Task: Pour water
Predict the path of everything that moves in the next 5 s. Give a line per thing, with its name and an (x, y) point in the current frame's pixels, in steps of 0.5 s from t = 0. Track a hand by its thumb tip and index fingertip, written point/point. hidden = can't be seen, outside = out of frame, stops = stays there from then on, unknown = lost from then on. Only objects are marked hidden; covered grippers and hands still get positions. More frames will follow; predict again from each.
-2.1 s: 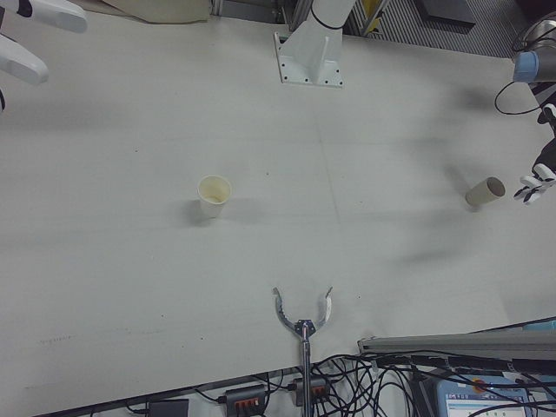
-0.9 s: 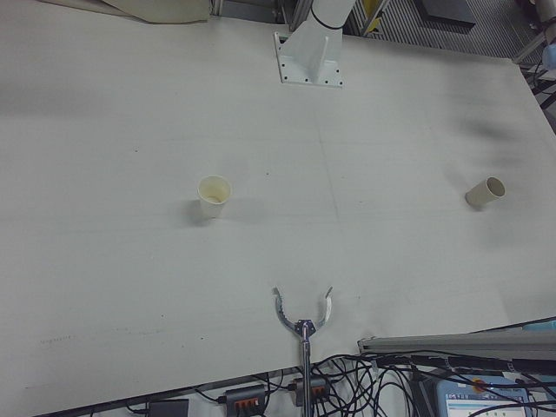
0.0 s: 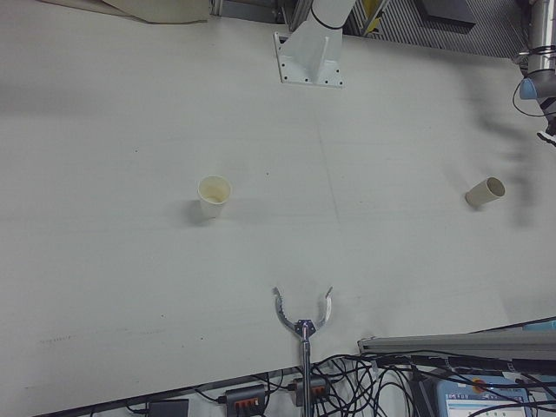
left robot hand: outside outside outside (47, 6)/(0, 83) (48, 7)/(0, 83) (50, 7)/(0, 84) (56, 11)/(0, 87) (61, 14)/(0, 91) (64, 17)/(0, 93) (67, 19)/(0, 95) (67, 20)/(0, 97)
right robot hand: (538, 134)/(554, 187) outside outside (491, 152)/(514, 221) (492, 153)/(518, 221) (494, 155)/(524, 221) (489, 160)/(521, 223) (482, 165)/(512, 227) (477, 166)/(505, 228) (473, 166)/(497, 229) (471, 170)/(490, 224)

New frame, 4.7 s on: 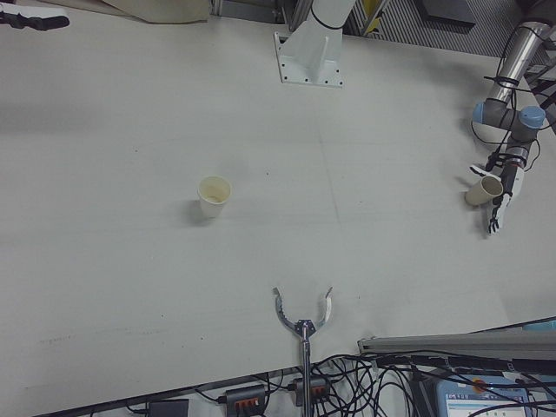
beige paper cup: (484, 190) (485, 190) (486, 190) (490, 189) (504, 186) (523, 182) (531, 177) (537, 174) (537, 172) stops
left robot hand: (68, 20)/(0, 96) (67, 20)/(0, 97) (66, 21)/(0, 97) (66, 20)/(0, 97) (71, 17)/(0, 94) (72, 18)/(0, 94) (65, 30)/(0, 106) (61, 35)/(0, 111) (61, 28)/(0, 104) (61, 20)/(0, 97) (59, 66)/(0, 154)
right robot hand: (471, 167)/(493, 229) (471, 172)/(488, 220) (471, 178)/(482, 210) (475, 181)/(480, 203) (490, 177)/(490, 200) (509, 172)/(512, 196) (521, 167)/(524, 192) (528, 164)/(533, 188) (524, 163)/(536, 184) (521, 162)/(540, 181) (523, 160)/(541, 179)

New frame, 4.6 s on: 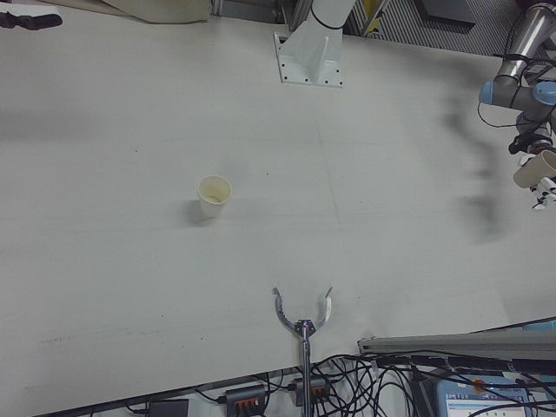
beige paper cup: (537, 169) (539, 168) (540, 167) (545, 167) (552, 168) stops
left robot hand: (61, 19)/(0, 96) (59, 77)/(0, 168) (57, 135)/(0, 240) (95, 170)/(46, 273) (175, 178)/(138, 262) (204, 167)/(178, 245) (212, 164)/(191, 237) (219, 163)/(204, 230) (226, 163)/(215, 223) (232, 168)/(223, 219) (236, 172)/(231, 214)
right robot hand: (520, 162)/(540, 180) (524, 160)/(542, 179) (528, 157)/(543, 178) (534, 156)/(547, 179) (542, 156)/(554, 181) (545, 156)/(554, 181) stops

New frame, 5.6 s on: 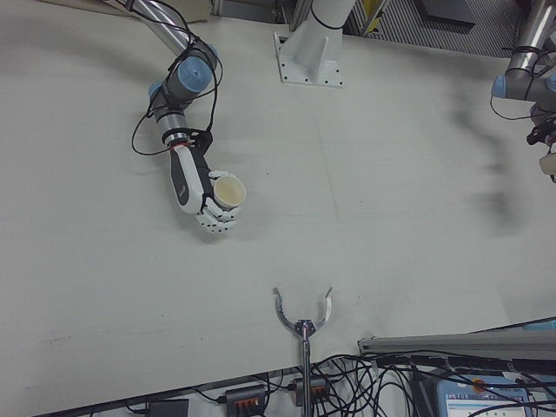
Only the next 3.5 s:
cream paper cup: (228, 195) (224, 195) (221, 195) (207, 192) (192, 189) (183, 185) (175, 181) (187, 175)
beige paper cup: (554, 162) (554, 165) (553, 167) (545, 174) (534, 180) (500, 174) (466, 168) (429, 167)
left robot hand: (233, 175)/(238, 210) (231, 175)/(234, 212) (229, 175)/(230, 214) (216, 172)/(217, 215) (203, 167)/(203, 215) (197, 162)/(194, 213) (191, 157)/(185, 211) (201, 152)/(198, 205)
right robot hand: (552, 149)/(554, 175) (549, 152)/(554, 178) (546, 154)/(554, 181) (536, 161)/(549, 188) (524, 167)/(540, 193) (487, 160)/(499, 187) (450, 153)/(459, 181) (412, 155)/(418, 179)

